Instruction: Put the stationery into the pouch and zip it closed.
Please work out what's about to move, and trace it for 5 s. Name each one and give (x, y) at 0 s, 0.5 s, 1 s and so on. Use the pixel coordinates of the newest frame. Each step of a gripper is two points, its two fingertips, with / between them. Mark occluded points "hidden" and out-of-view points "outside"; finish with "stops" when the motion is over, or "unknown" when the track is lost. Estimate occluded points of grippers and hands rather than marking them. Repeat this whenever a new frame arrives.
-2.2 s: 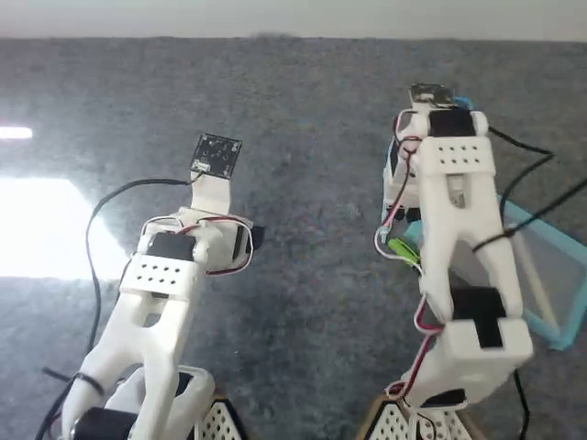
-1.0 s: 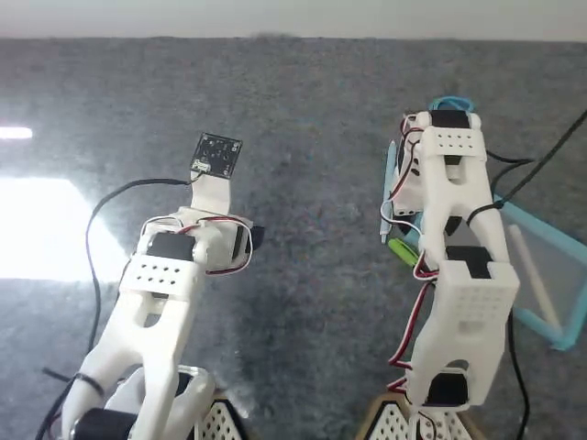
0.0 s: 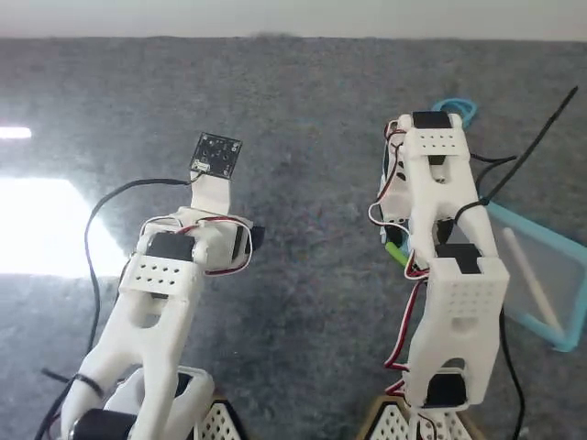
blue mesh zipper pouch: (502, 258) (507, 259) (515, 262) (515, 262) (517, 262) (534, 259) (537, 260) (537, 260) (537, 260) (531, 257) (520, 250)
pink eraser: hidden hidden (416, 231) (418, 233) hidden hidden (429, 238) (429, 238) (429, 238) (425, 236) (414, 230)
left gripper: (260, 233)/(253, 233) (260, 233)/(253, 233) (260, 233)/(253, 233) (260, 233)/(253, 233) (260, 233)/(253, 233) (260, 233)/(253, 233) (270, 232)/(263, 231) (295, 229)/(287, 228) (309, 232)/(301, 230) (305, 239)/(297, 237) (299, 238)/(291, 236)
right gripper: (398, 242)/(440, 238) (410, 243)/(449, 238) (436, 233)/(463, 228) (437, 233)/(461, 226) (415, 255)/(449, 244) (466, 268)/(505, 263) (534, 286)/(564, 284) outside outside outside outside

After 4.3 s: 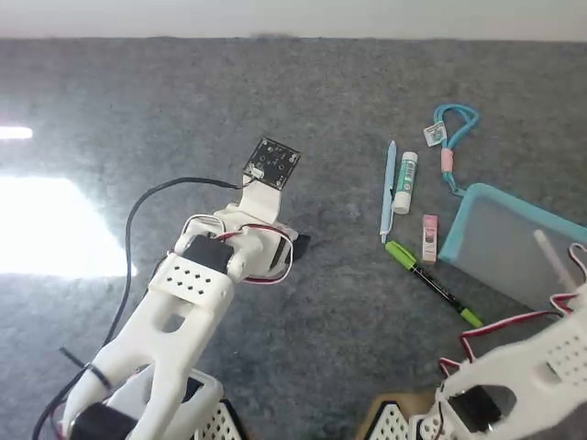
blue mesh zipper pouch: (536, 259) (525, 253) (514, 246) (508, 243) (511, 246) (510, 249) (505, 251) (502, 254) (499, 258) (495, 262) (492, 262)
pink eraser: (429, 238) (419, 233) (408, 227) (402, 224) (402, 224) (402, 224) (402, 224) hidden hidden hidden hidden
green and black marker: (433, 284) (432, 285) (432, 285) (431, 285) (431, 285) (431, 285) (431, 285) (430, 288) (428, 291) (426, 294) (425, 296)
left gripper: (307, 239)/(299, 237) (302, 239)/(293, 237) (296, 238)/(288, 236) stops
right gripper: outside outside outside (393, 216)/(425, 214) (414, 225)/(450, 228) (418, 236)/(455, 234) (408, 238)/(449, 232) (404, 244)/(445, 233) (403, 250)/(442, 236) (402, 257)/(438, 238) (382, 260)/(422, 241)

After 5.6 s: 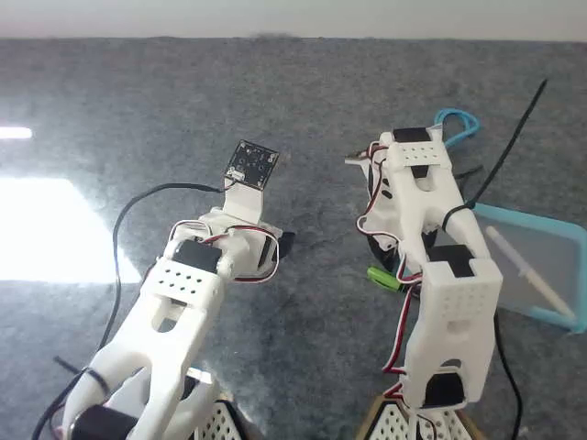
blue mesh zipper pouch: (497, 262) (513, 254) (523, 249) (526, 247) (528, 247) (546, 233) (559, 220) (564, 218) stops
right gripper: (391, 269)/(429, 244) (407, 270)/(446, 244) (448, 234)/(481, 224) (422, 247)/(447, 241) (392, 280)/(408, 271) (423, 276)/(438, 269) (470, 279)/(485, 272) (518, 265)/(535, 257) (556, 257)/(571, 252) (573, 255)/(582, 256) (572, 253)/(583, 251)

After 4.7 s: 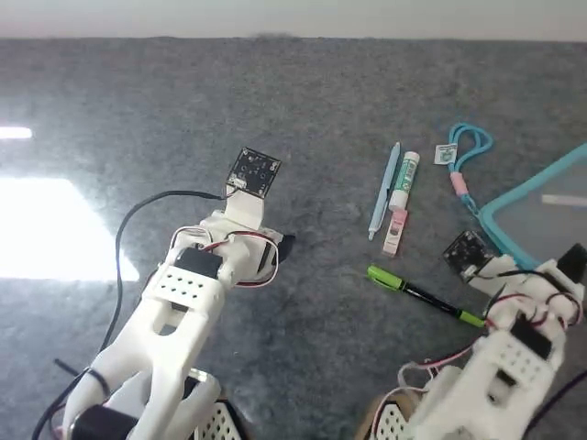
blue mesh zipper pouch: (567, 218) (567, 218) (567, 218) (569, 216) (551, 220) (531, 223) (506, 227) (490, 229) (488, 230) (484, 231) (480, 233)
left gripper: (293, 239)/(284, 237) (293, 239)/(284, 237) (293, 239)/(284, 237) (293, 239)/(284, 237) (293, 234)/(284, 232) (302, 229)/(292, 227) (345, 222)/(333, 218) (380, 212)/(362, 207) (389, 201)/(371, 195) (374, 181)/(364, 177) (347, 146)/(337, 143)
right gripper: (573, 249)/(583, 249) (571, 255)/(582, 252) (571, 258)/(585, 241) (556, 258)/(565, 258) (531, 249)/(539, 247) (508, 241)/(515, 238) (491, 241)/(498, 238) (480, 241)/(487, 238) (478, 241)/(485, 238) (476, 242)/(483, 240) (472, 244)/(479, 241)

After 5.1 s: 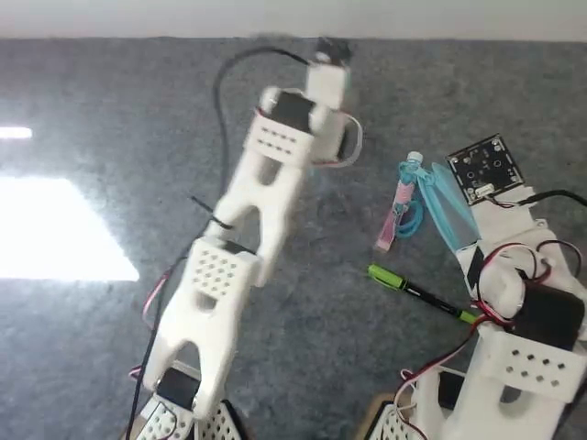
blue mesh zipper pouch: (479, 233) (460, 231) (454, 235) (447, 239) (445, 241) (445, 240) (443, 237) (451, 226) (467, 217) (497, 212) (504, 211)
light blue pen: hidden (349, 165) (350, 192) (352, 218) hidden hidden hidden hidden hidden hidden hidden
left gripper: (341, 139)/(332, 137) (325, 187)/(319, 179) (334, 208)/(330, 200) (343, 230)/(341, 221) (355, 232)/(352, 223) (369, 222)/(364, 213) (382, 216)/(371, 203) (359, 191)/(339, 177) (346, 186)/(325, 181) (384, 224)/(362, 216) (396, 235)/(374, 224)
right gripper: (471, 244)/(479, 241) (449, 242)/(457, 238) (430, 248)/(438, 244) (411, 254)/(419, 250) (405, 253)/(412, 249) (407, 247)/(414, 244) (409, 244)/(416, 241) (431, 238)/(439, 236) (462, 229)/(471, 227) (492, 226)/(501, 225) (500, 225)/(508, 225)

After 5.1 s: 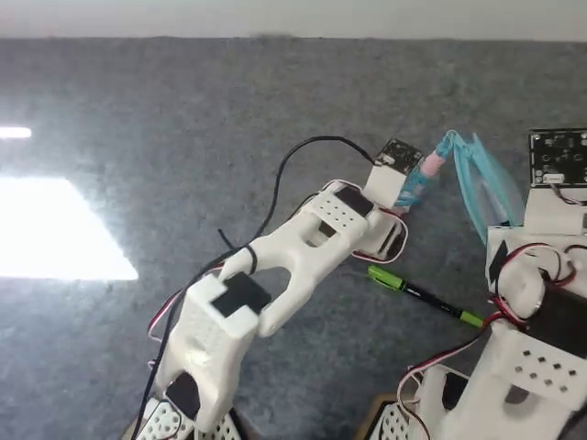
blue mesh zipper pouch: (504, 211) (504, 211) (460, 226) (462, 230) (461, 233) (459, 236) (461, 240) (467, 246) (471, 250) (464, 247) (459, 245)
left gripper: (397, 236)/(375, 225) (382, 222)/(371, 216) (327, 183)/(317, 178) (339, 261)/(333, 252) (361, 255)/(354, 245) (383, 248)/(376, 239) (399, 244)/(392, 235) (404, 245)/(398, 235) (409, 245)/(404, 234) (411, 242)/(407, 228) (411, 244)/(405, 218)
right gripper: (500, 225)/(508, 225) (500, 225)/(508, 225) (455, 236)/(463, 234) (435, 238)/(443, 236) (433, 240)/(441, 238) (430, 241)/(438, 239) (429, 243)/(436, 240) (427, 244)/(434, 241) (425, 245)/(433, 242) (424, 245)/(431, 242) (420, 244)/(427, 241)

